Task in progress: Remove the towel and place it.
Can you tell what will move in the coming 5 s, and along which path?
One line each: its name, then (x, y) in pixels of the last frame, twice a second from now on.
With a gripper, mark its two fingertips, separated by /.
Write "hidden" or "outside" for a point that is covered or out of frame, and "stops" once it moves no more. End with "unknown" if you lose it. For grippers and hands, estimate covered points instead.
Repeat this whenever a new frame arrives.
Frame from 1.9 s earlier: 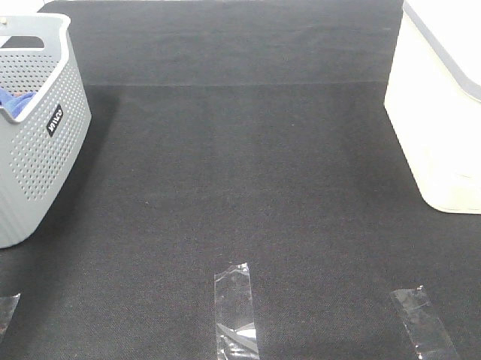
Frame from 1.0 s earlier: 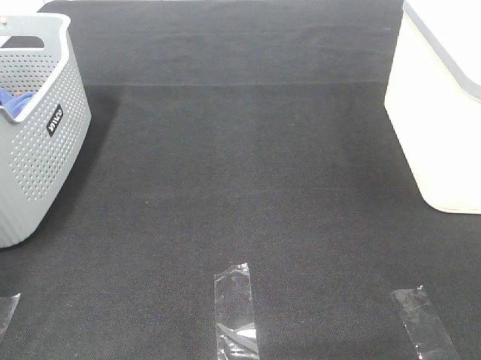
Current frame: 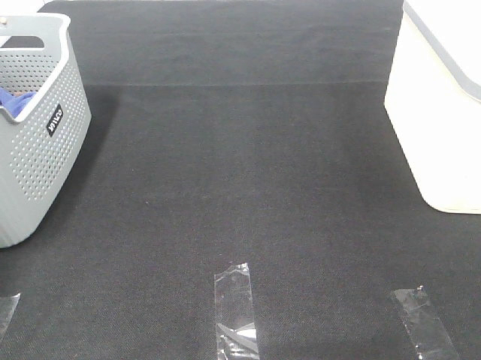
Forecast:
grey-purple towel: hidden hidden hidden (12, 69) (15, 56) (50, 53) (95, 69) (125, 74) (147, 75) stops
right gripper: outside outside outside outside outside outside (434, 182)/(436, 177) (383, 163)/(384, 158) (317, 141)/(319, 136) (285, 149)/(287, 143) (262, 149)/(271, 139)

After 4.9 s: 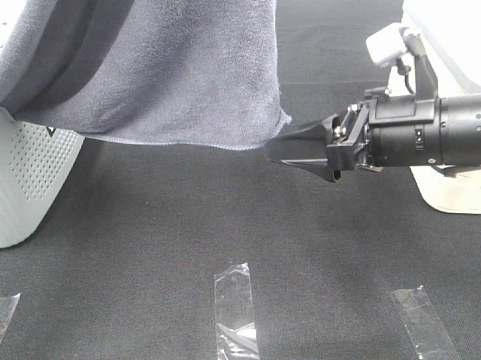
right gripper: (265, 151)/(271, 144) (254, 143)/(272, 124) (252, 139)/(270, 123) (250, 134)/(268, 120) (247, 125)/(266, 111) (244, 116)/(264, 103) (238, 123)/(260, 110) (232, 147)/(255, 133) (236, 149)/(258, 136) (239, 148)/(257, 136) (245, 146)/(251, 140)

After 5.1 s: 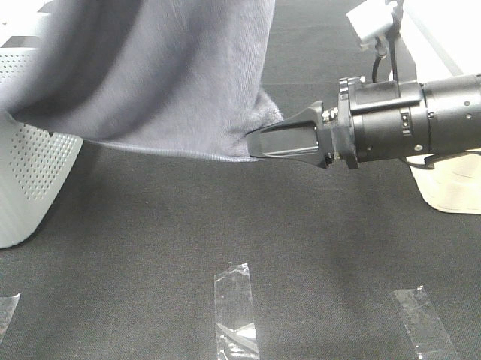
grey-purple towel: (152, 81) (147, 105) (199, 84) (242, 73) (270, 62) (270, 77) (252, 83) (252, 76) (253, 69) (254, 71) (259, 107)
left gripper: outside outside outside outside outside outside (144, 11)/(149, 11) outside outside outside (134, 86)/(139, 85)
right gripper: (247, 146)/(249, 141) (282, 165)/(280, 161) (374, 67)/(375, 64) outside outside outside (378, 27)/(382, 29) outside outside outside (360, 75)/(364, 75)

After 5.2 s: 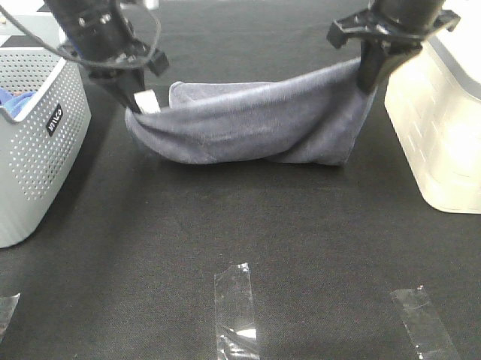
grey-purple towel: (262, 121) (259, 145) (254, 191) (249, 238) (251, 254) (246, 254) stops
left gripper: (137, 112)/(141, 111) (149, 173)/(155, 173) outside outside outside outside outside (94, 206)/(153, 219) (104, 187)/(159, 198) (122, 151)/(170, 159) (141, 116)/(181, 121)
right gripper: (364, 90)/(368, 91) (387, 149)/(392, 150) (412, 231)/(418, 233) (437, 315)/(444, 318) outside outside outside (370, 211)/(428, 201) (356, 190)/(411, 181) (330, 151)/(379, 144) (305, 111)/(346, 106)

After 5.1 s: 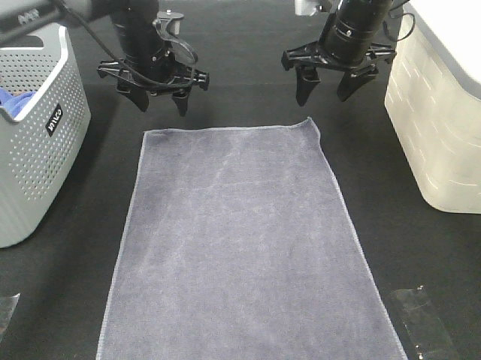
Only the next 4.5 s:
grey-purple towel: (243, 254) (243, 254) (243, 254) (243, 254) (243, 254) (243, 254) (243, 254) (244, 252) (245, 250) (250, 231)
left gripper: (144, 111)/(183, 115) (135, 124)/(173, 128) (127, 138)/(163, 142) (138, 141)/(156, 143) (147, 140)/(150, 141) (147, 140)/(150, 141) (148, 140)/(152, 141) (149, 139)/(152, 139) (148, 137)/(152, 138) (158, 91)/(162, 91)
right gripper: (301, 106)/(342, 101) (299, 107)/(339, 103) (296, 108)/(336, 104) (295, 108)/(335, 104) (293, 103)/(332, 100) (289, 118)/(325, 113) (291, 133)/(321, 127) (299, 131)/(318, 127) (309, 121)/(315, 119) (320, 85)/(324, 85)

